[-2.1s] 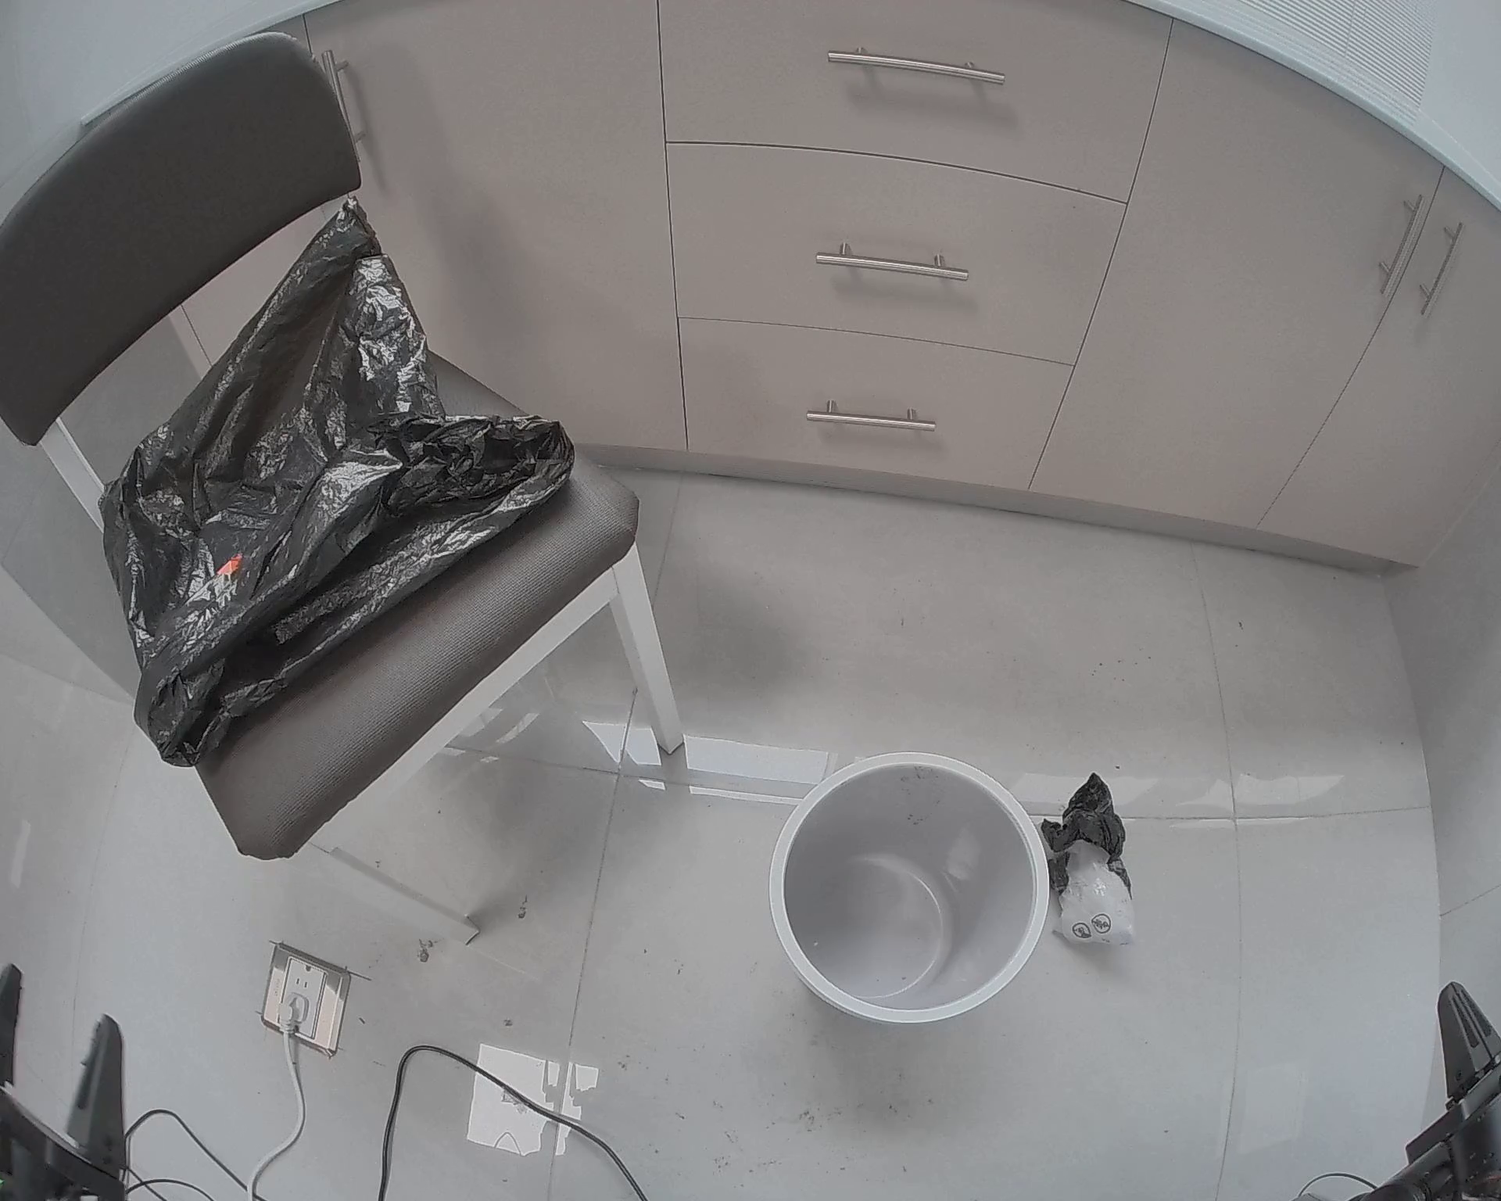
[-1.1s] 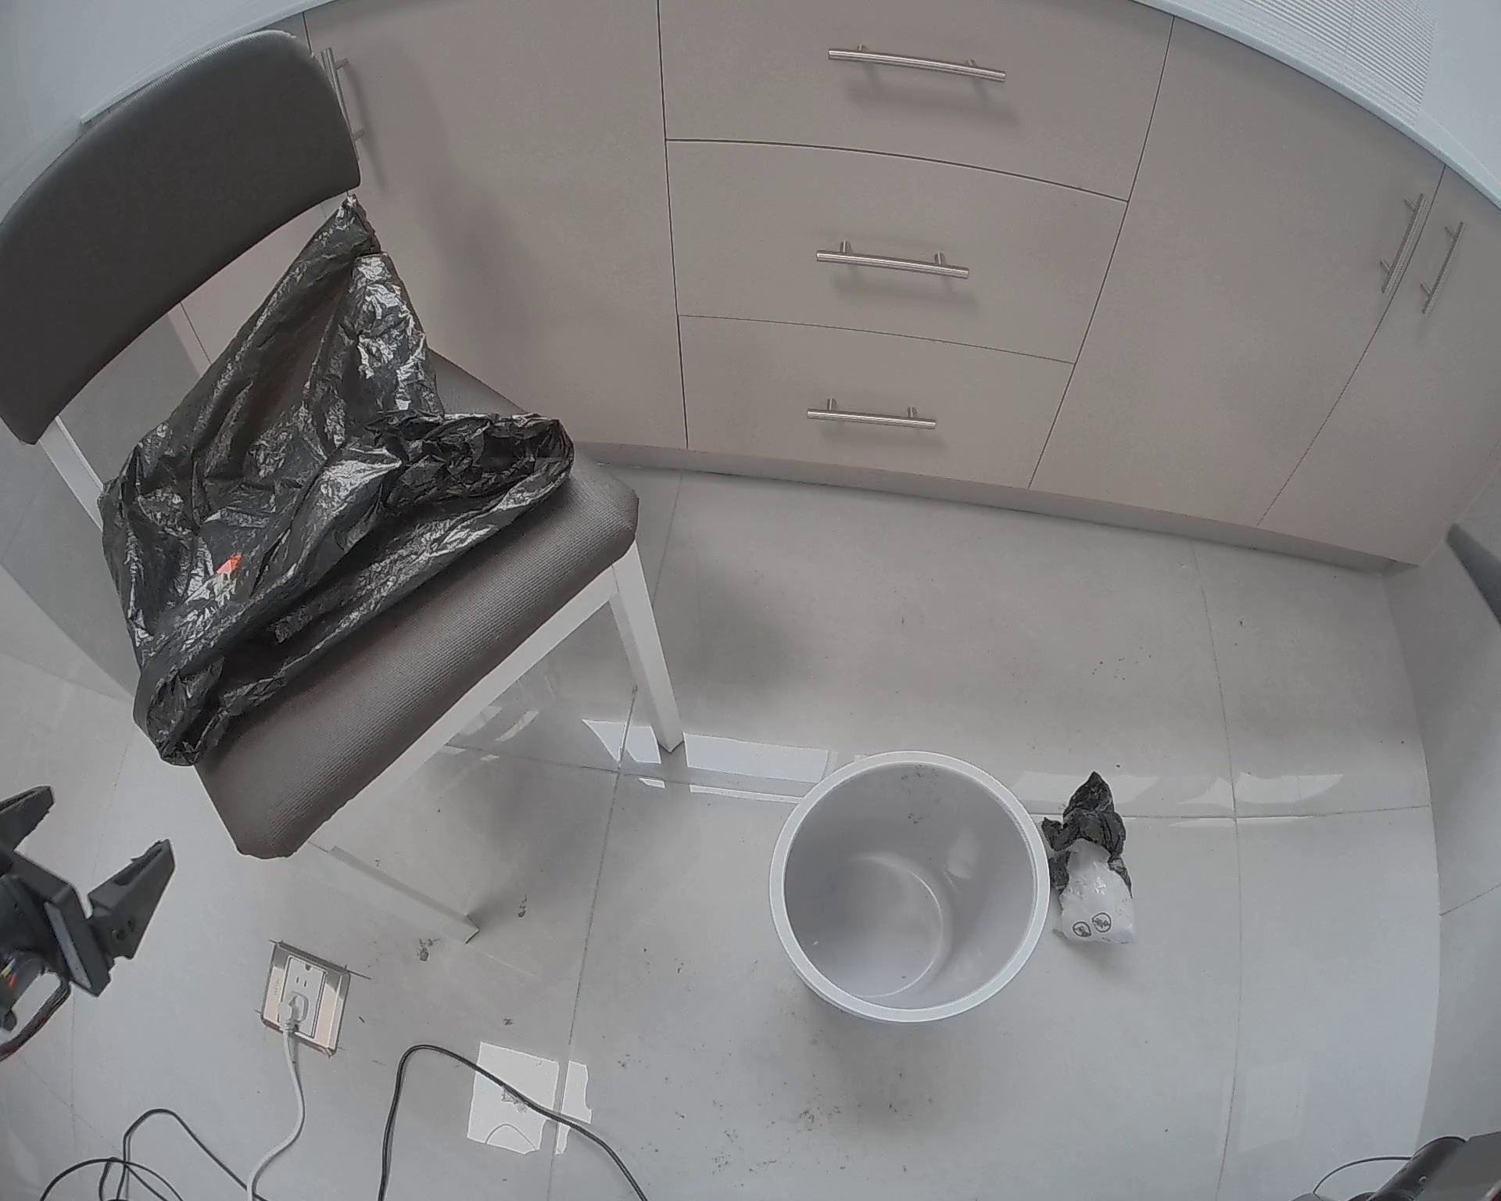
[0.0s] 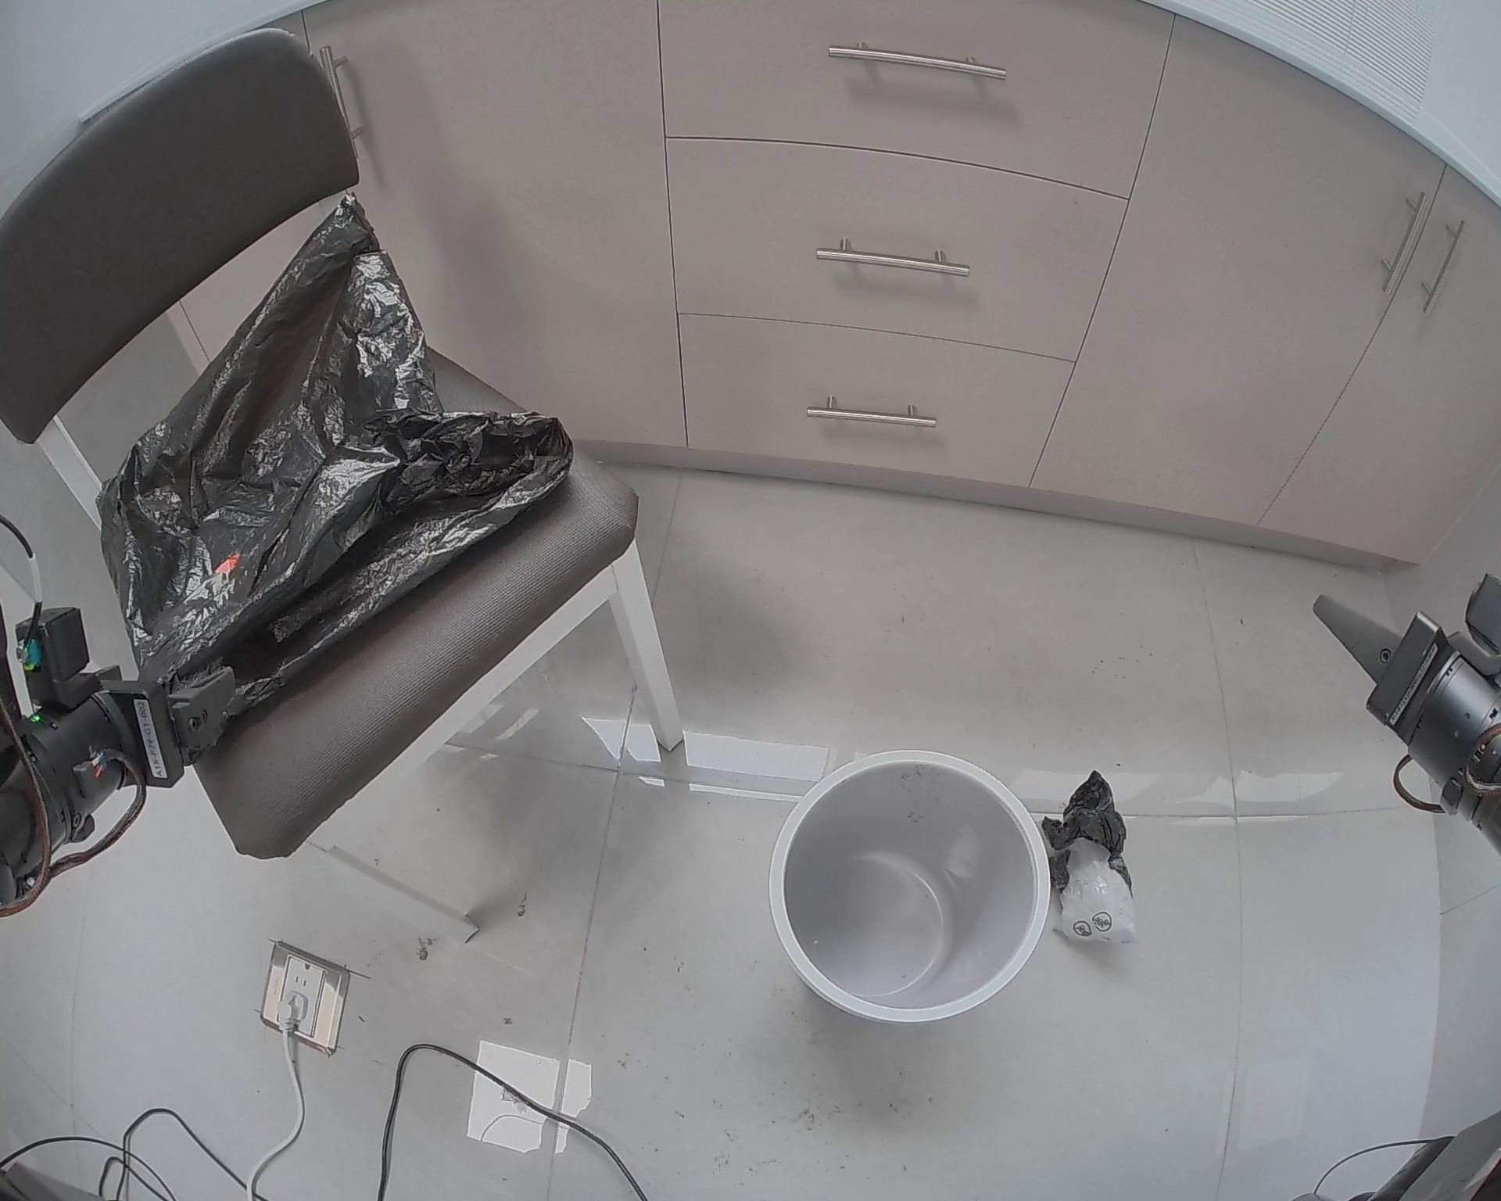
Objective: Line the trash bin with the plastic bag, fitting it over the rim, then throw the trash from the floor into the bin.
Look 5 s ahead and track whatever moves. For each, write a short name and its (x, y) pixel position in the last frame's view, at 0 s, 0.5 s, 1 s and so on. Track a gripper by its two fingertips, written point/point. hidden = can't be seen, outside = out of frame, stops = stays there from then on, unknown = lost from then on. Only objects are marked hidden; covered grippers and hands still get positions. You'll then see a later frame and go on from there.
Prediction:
black plastic bag: (307, 488) (307, 488) (307, 488) (311, 482) (314, 479) (315, 478) (316, 477) (317, 475) (321, 471) (373, 463) (455, 453)
robot's left gripper: (121, 680)/(227, 680) (136, 654)/(243, 662) (169, 645)/(278, 665) (183, 562)/(293, 568) (198, 571)/(307, 576) (215, 545)/(334, 557) (231, 539)/(348, 556) (237, 538)/(333, 550) (277, 527)/(282, 527) (311, 495)/(316, 493) (397, 219)/(403, 214)
robot's right gripper: (1323, 597)/(1325, 599) (1327, 599)/(1328, 601) (1321, 605)/(1324, 607) (1313, 613)/(1315, 615) (1307, 619)/(1309, 620) (1305, 620)/(1307, 622) (1304, 621)/(1307, 623) (1304, 620)/(1307, 622) (1305, 620)/(1307, 622) (1281, 652)/(1284, 653) (1218, 749)/(1219, 748)

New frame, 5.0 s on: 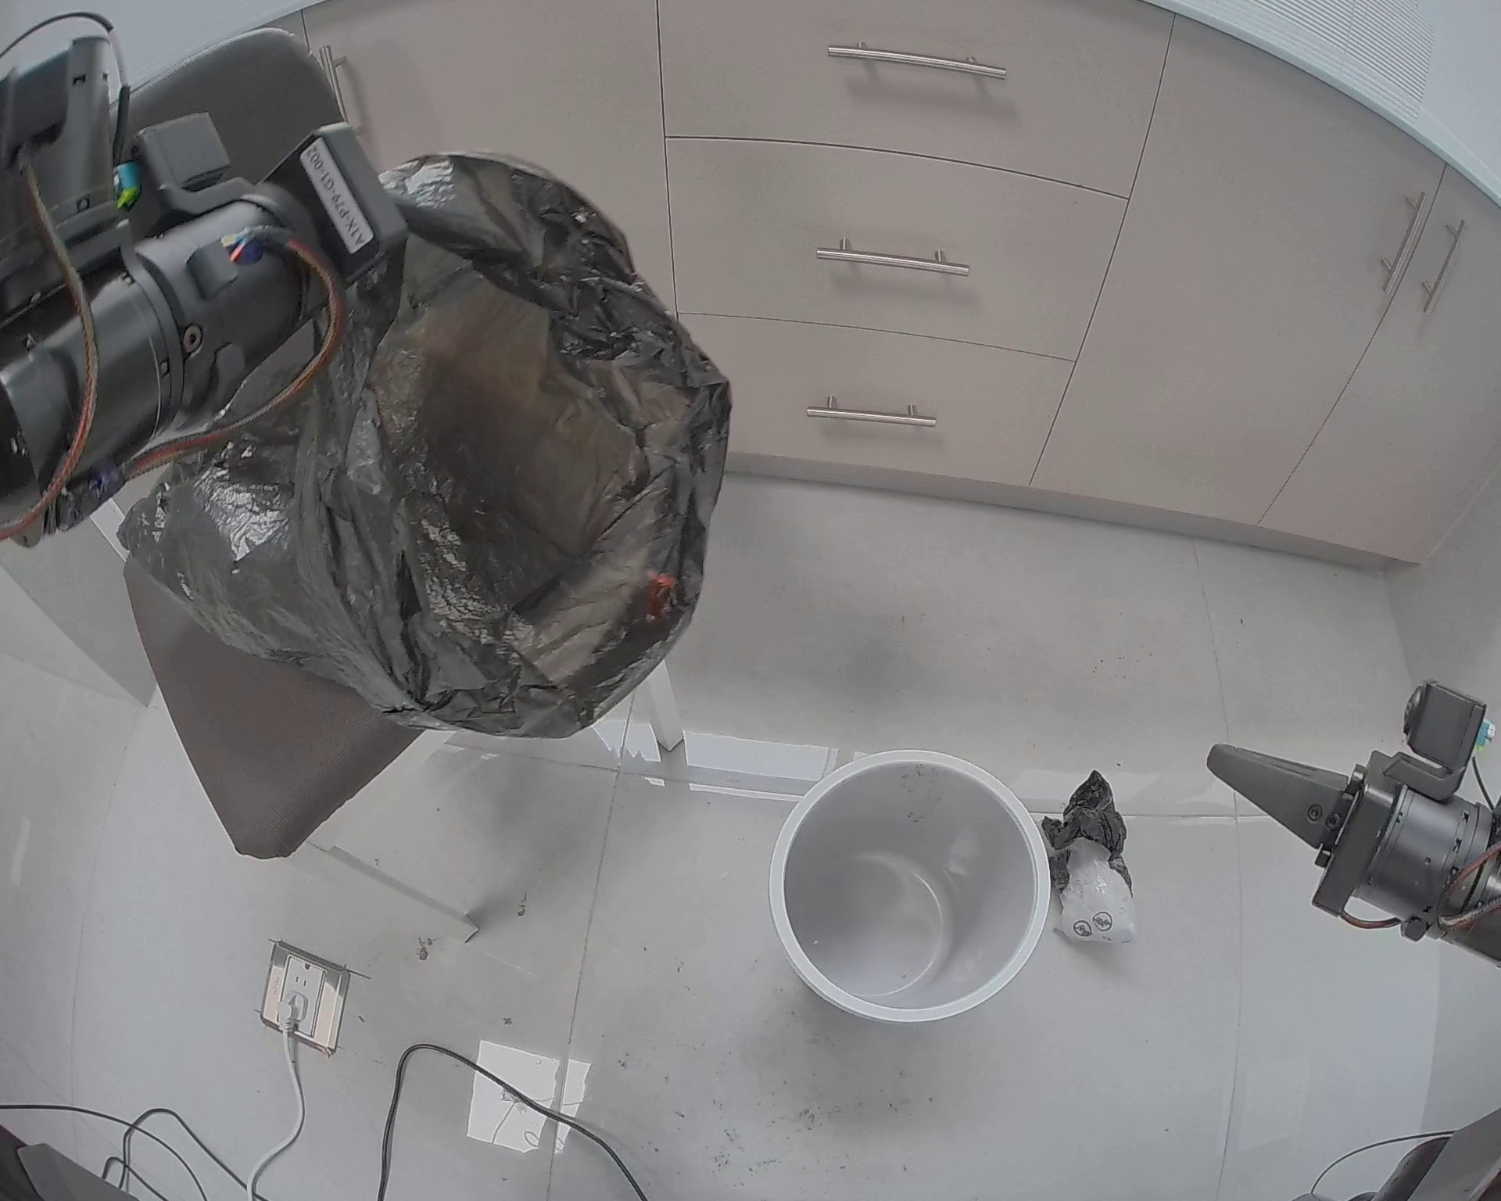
black plastic bag: (455, 453) (589, 434) (666, 467) (603, 469) (586, 455) (730, 471) (880, 505) (1060, 617) (1051, 750) (1069, 814) (1004, 812)
robot's left gripper: (397, 219)/(403, 214) (549, 159)/(557, 153) (588, 162)/(596, 155) (587, 179)/(595, 172) (541, 163)/(549, 155) (535, 192)/(543, 185) (644, 283)/(653, 277) (805, 487)/(815, 482) (823, 656)/(832, 651) (855, 726)/(863, 723) (824, 766)/(831, 764)
robot's right gripper: (1218, 749)/(1219, 748) (1168, 839)/(1202, 794) (965, 752)/(1043, 702) (762, 632)/(896, 609) (804, 591)/(868, 584) (914, 582)/(920, 581) (1215, 475)/(1220, 476) (1338, 514)/(1340, 515) (1312, 656)/(1316, 656) (1286, 743)/(1290, 741) (1172, 750)/(1176, 749)

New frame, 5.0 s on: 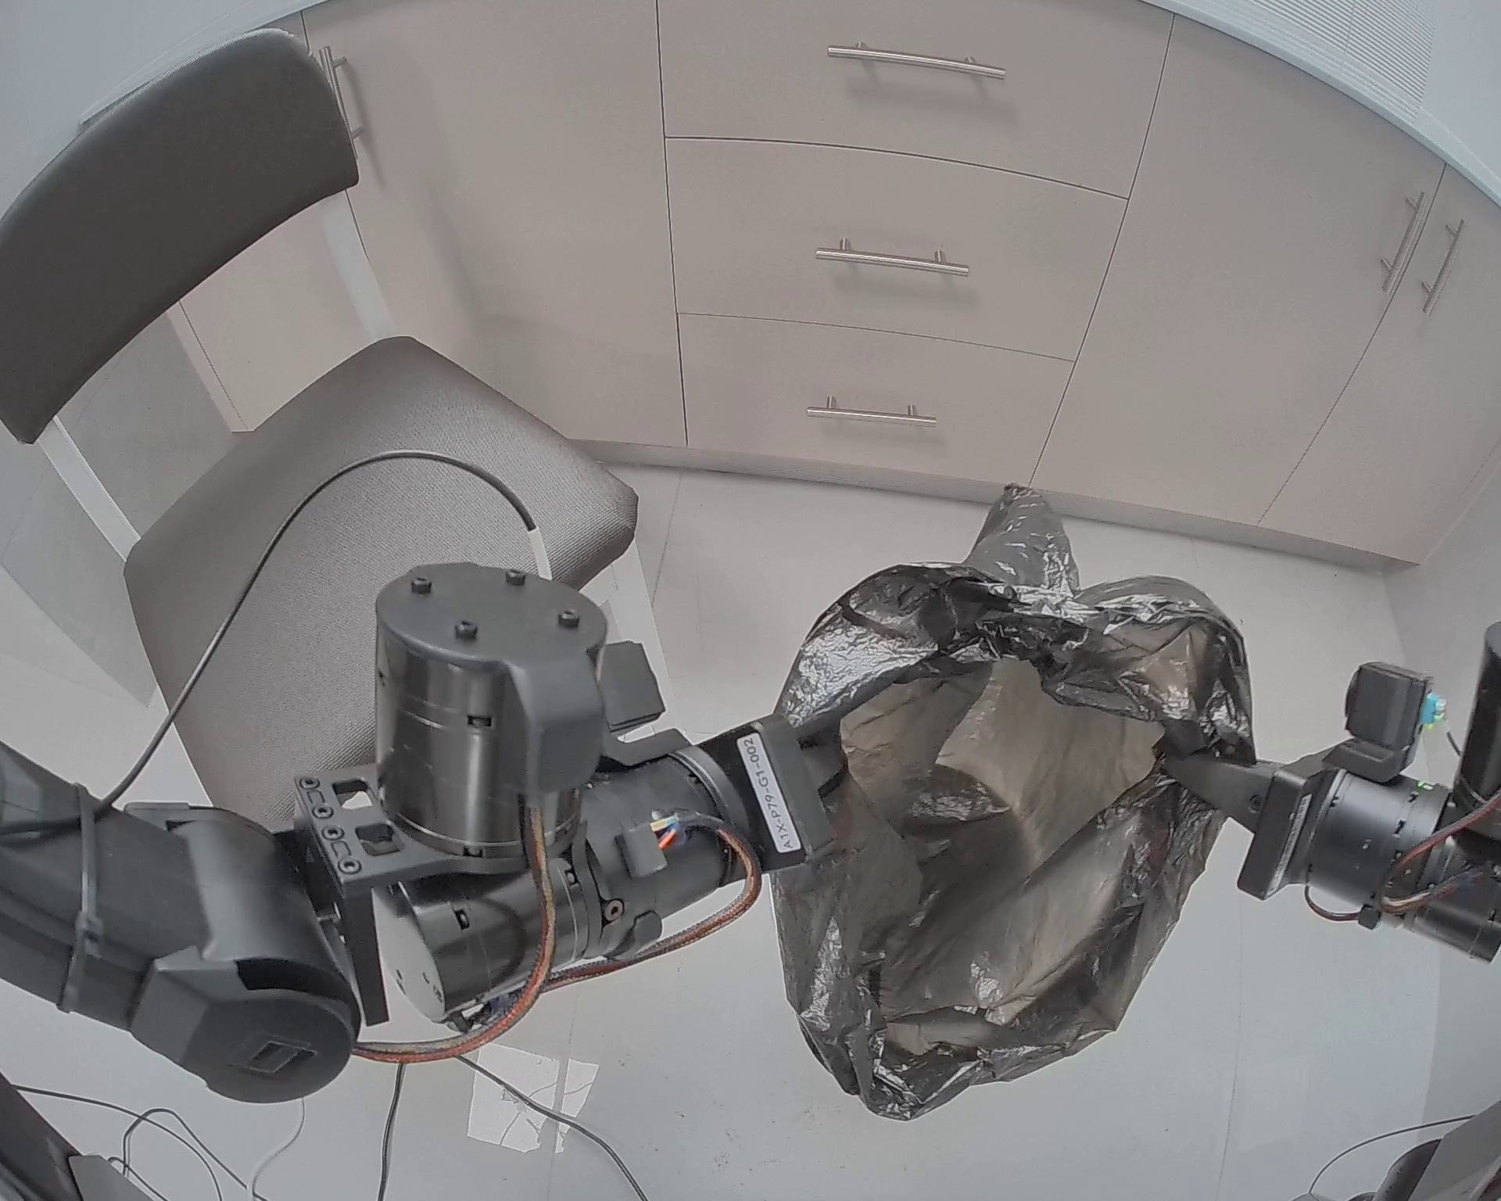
black plastic bag: (1004, 812) (954, 821) (926, 844) (922, 856) (917, 868) (922, 863) (923, 859) stops
robot's left gripper: (824, 766)/(831, 764) (788, 784)/(794, 781) (773, 822)/(778, 821) (763, 876)/(768, 874) (759, 901)/(763, 901) (768, 924)/(773, 924) (759, 901)/(763, 900) (777, 876)/(782, 876) (775, 885)/(780, 884) stops
robot's right gripper: (1172, 750)/(1176, 749) (1106, 773)/(1110, 773) (1063, 818)/(1067, 817) (1046, 839)/(1051, 839) (1070, 852)/(1074, 851) (1066, 890)/(1070, 889) (1086, 872)/(1090, 871) (1081, 851)/(1086, 851) (1061, 856)/(1112, 855) (1010, 918)/(1100, 896) (987, 789)/(1087, 782)

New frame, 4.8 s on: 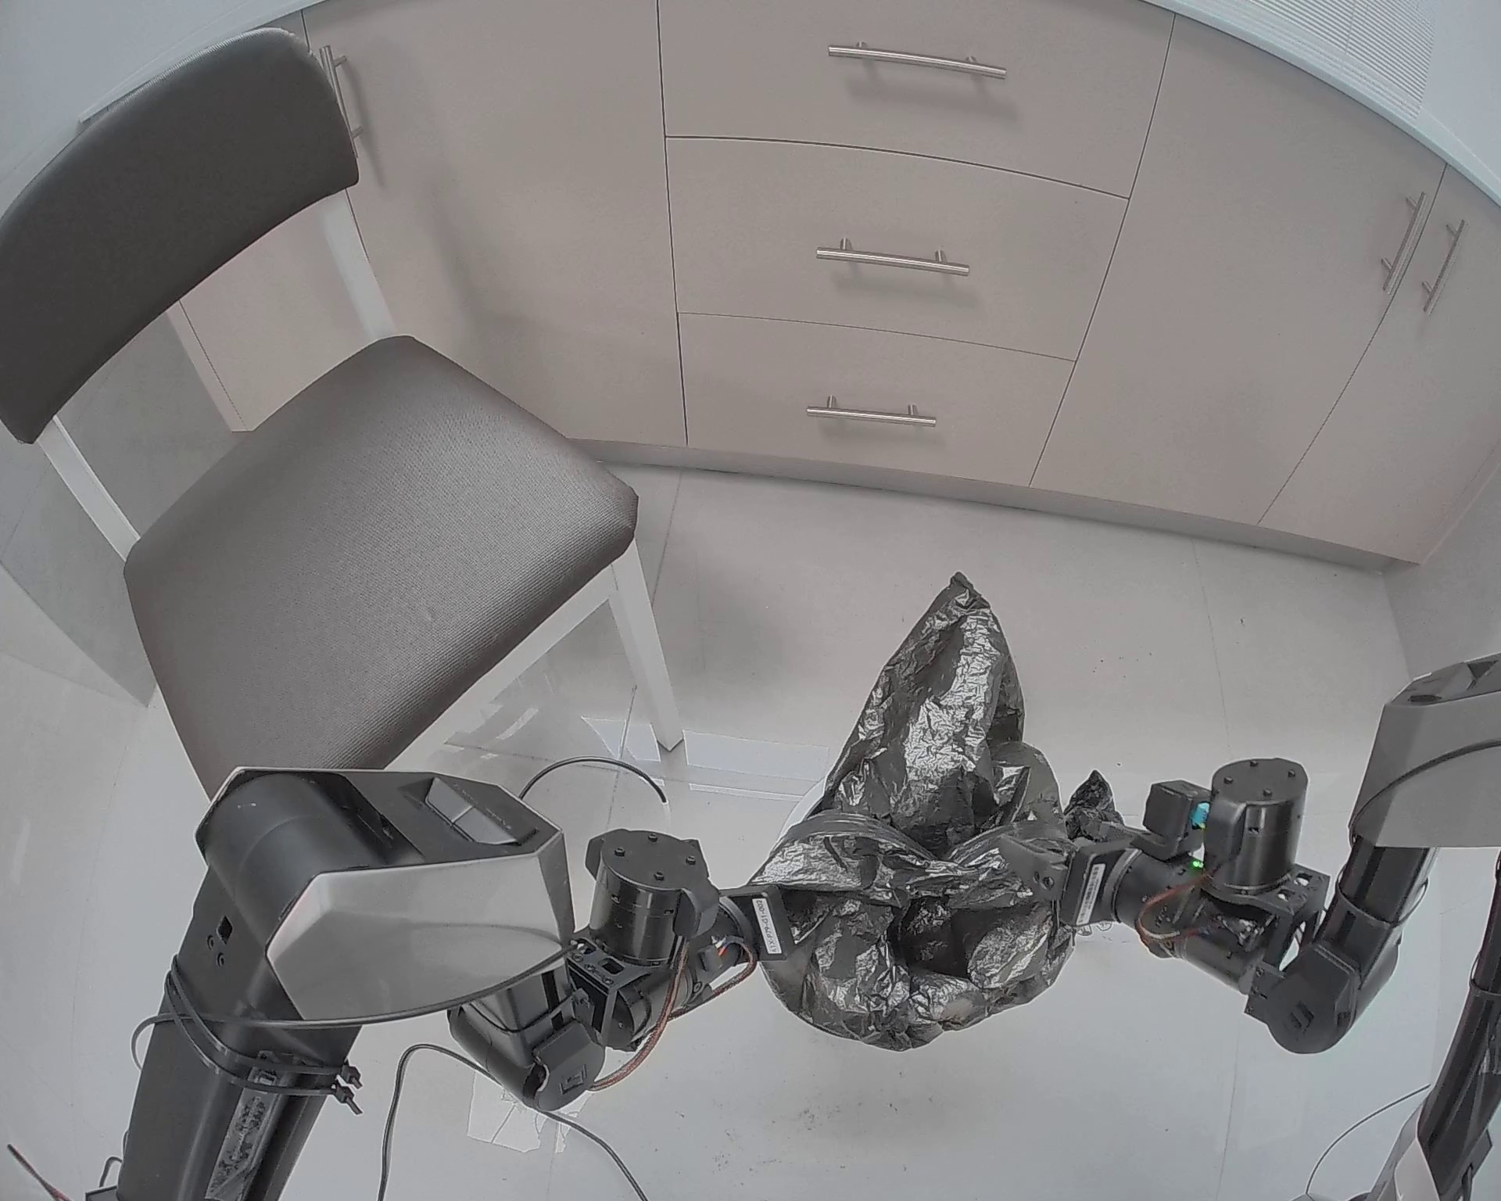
black plastic bag: (926, 852) (930, 852) (931, 852) (931, 852) (931, 854) (929, 868) (927, 889) (926, 901) stops
robot's right gripper: (1007, 837)/(1103, 824) (953, 678)/(1057, 679) (908, 577)/(1011, 581) (905, 626)/(1007, 626) (936, 681)/(991, 679) (943, 714)/(948, 715) (914, 802)/(918, 802) (909, 836)/(913, 836) (911, 833)/(915, 833) (912, 833)/(918, 833) (871, 818)/(966, 823)

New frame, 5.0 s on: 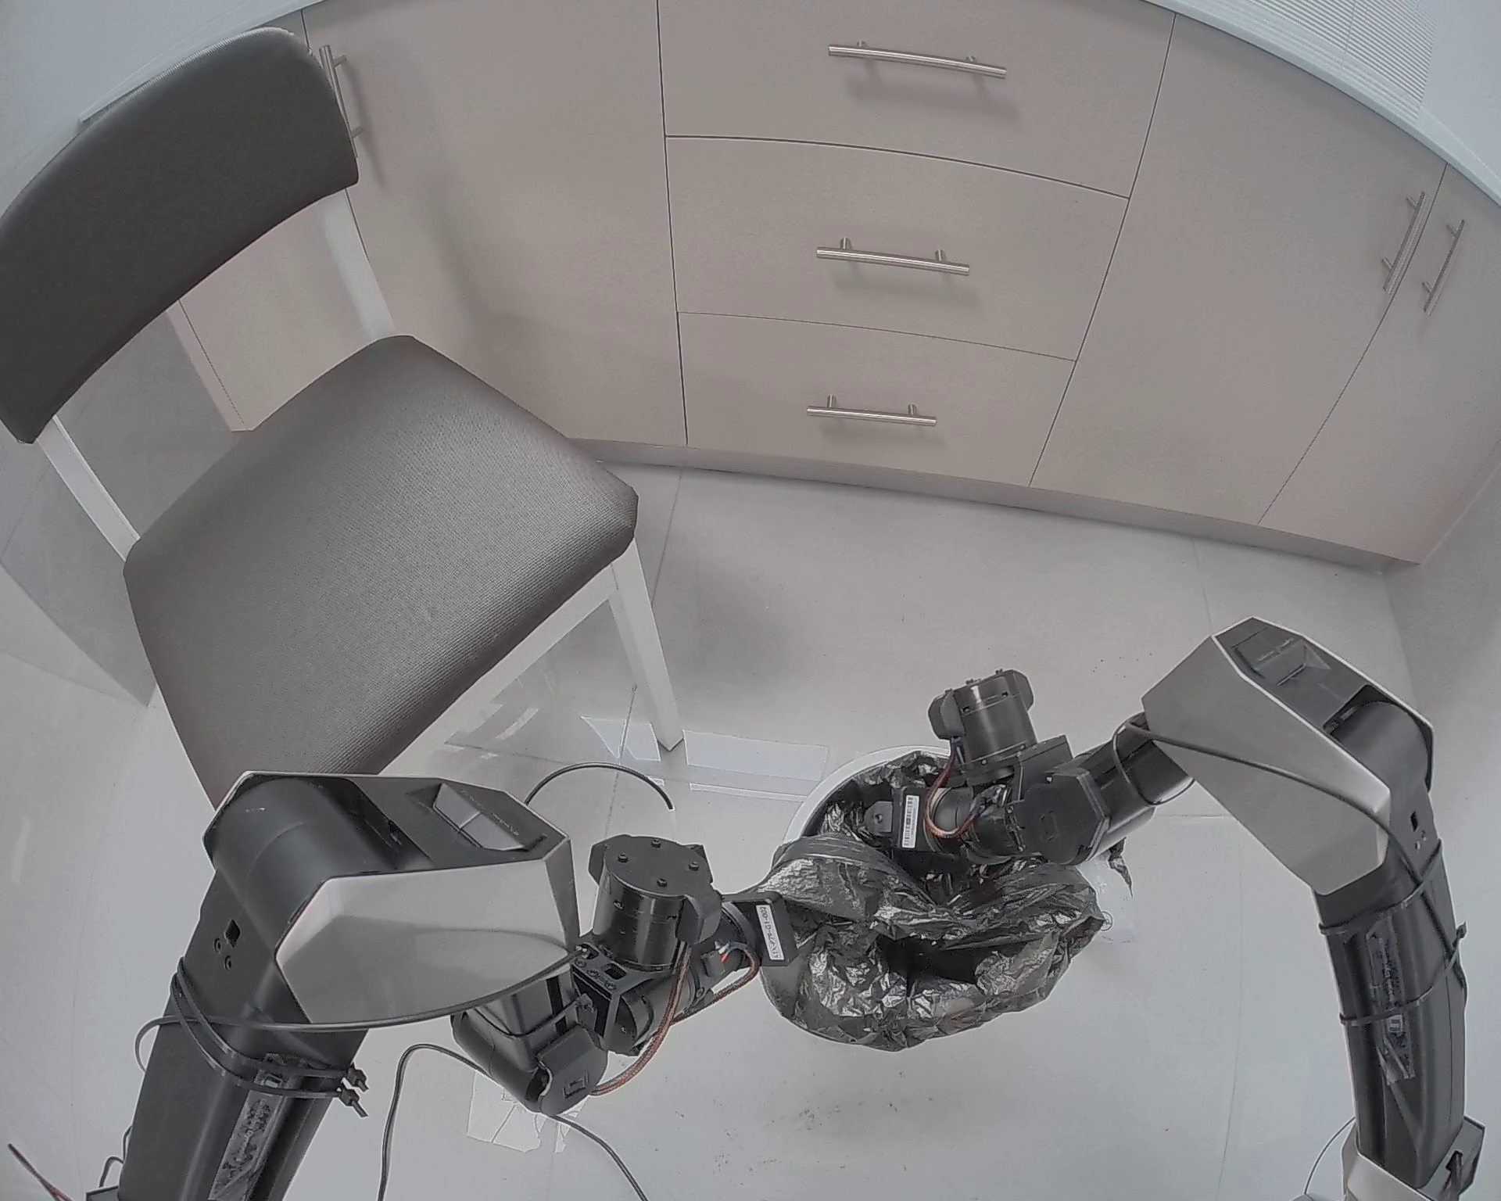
black plastic bag: (929, 905) (929, 905) (929, 905) (922, 903) (919, 903) (918, 903) (917, 902) (917, 901) (914, 900) (913, 882) (912, 872)
robot's left gripper: (776, 892)/(781, 891) (775, 891)/(779, 891) (775, 890)/(779, 890) (774, 888)/(779, 887) (775, 887)/(779, 887) (774, 888)/(779, 888) (773, 886)/(778, 885) (772, 885)/(777, 885) (772, 876)/(777, 876) (777, 816)/(781, 815) (778, 807)/(782, 807)
robot's right gripper: (871, 818)/(966, 823) (908, 821)/(1011, 828) (942, 885)/(1047, 847) (918, 926)/(1021, 877) (932, 934)/(1032, 875) (927, 949)/(1025, 884) (930, 945)/(1024, 878) (969, 885)/(980, 877) (980, 847)/(984, 845) (998, 754)/(1002, 752) (997, 740)/(1001, 739)

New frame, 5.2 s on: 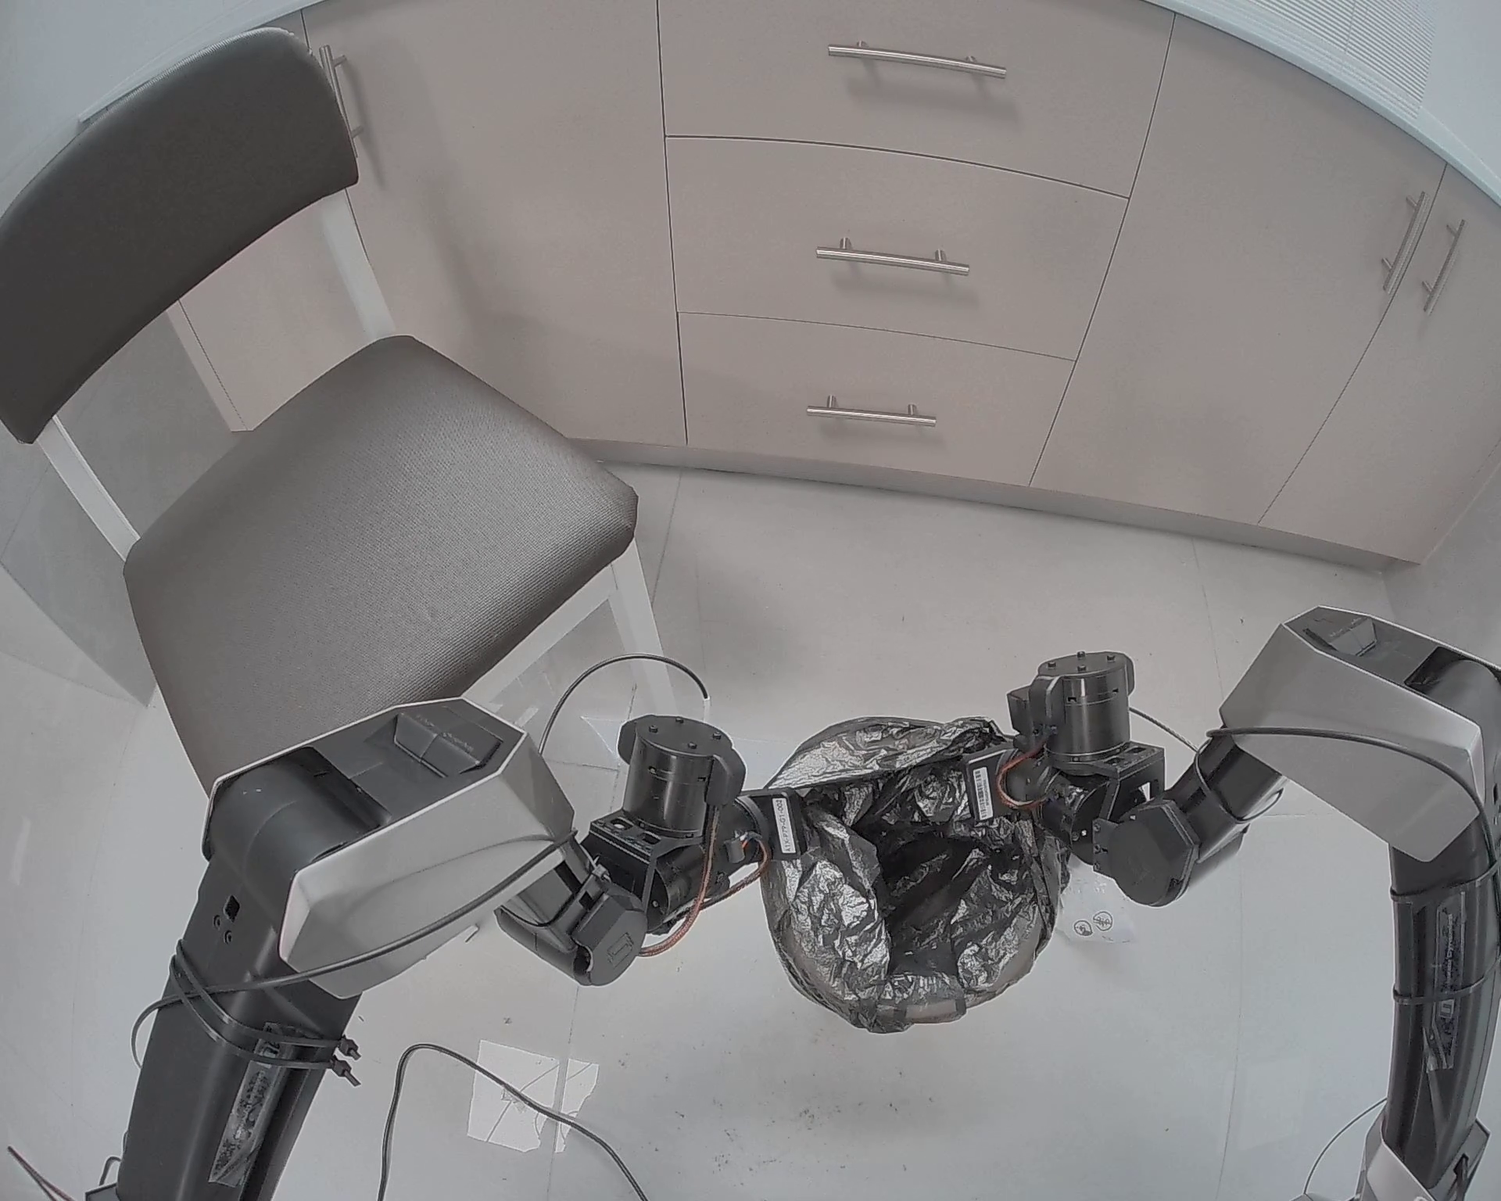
black plastic bag: (912, 870) (915, 873) (919, 878) (926, 895) (928, 909) (927, 916) (934, 930) stops
white trash bin: (910, 877) (910, 877) (918, 884) (926, 904) (928, 916) (927, 919) (932, 929) stops
robot's left gripper: (780, 800)/(785, 799) (786, 800)/(790, 800) (789, 815)/(794, 815) (740, 821)/(841, 817) (736, 819)/(837, 814) (698, 812)/(800, 803) (688, 845)/(791, 841) (691, 839)/(794, 835) (692, 838)/(794, 834) (692, 837)/(795, 832) (705, 848)/(813, 842)
robot's right gripper: (994, 739)/(999, 737) (998, 736)/(1002, 735) (999, 741)/(1003, 740) (944, 751)/(1040, 725) (905, 754)/(1007, 724) (888, 782)/(988, 751) (895, 798)/(995, 768) (927, 828)/(1029, 796) (956, 836)/(1054, 808) (963, 854)/(1059, 826) (974, 854)/(1074, 829)

